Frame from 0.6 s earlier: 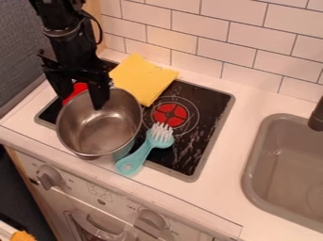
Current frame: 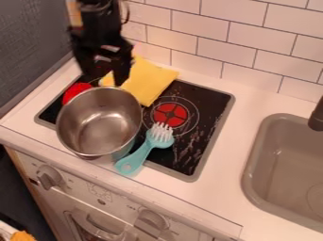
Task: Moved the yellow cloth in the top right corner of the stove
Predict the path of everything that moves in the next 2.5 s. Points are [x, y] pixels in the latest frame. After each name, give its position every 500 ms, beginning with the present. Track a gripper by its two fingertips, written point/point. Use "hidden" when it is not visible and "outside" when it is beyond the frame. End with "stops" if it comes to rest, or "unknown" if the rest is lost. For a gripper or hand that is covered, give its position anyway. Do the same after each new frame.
yellow cloth: [140, 80] [140, 80] [143, 75] [155, 79] [191, 89] [212, 94]
black robot gripper: [89, 75]/[119, 85] [112, 82]/[138, 93] [122, 79]/[147, 90] [133, 82]/[159, 93] [170, 90]/[195, 103] [191, 93]/[216, 107]

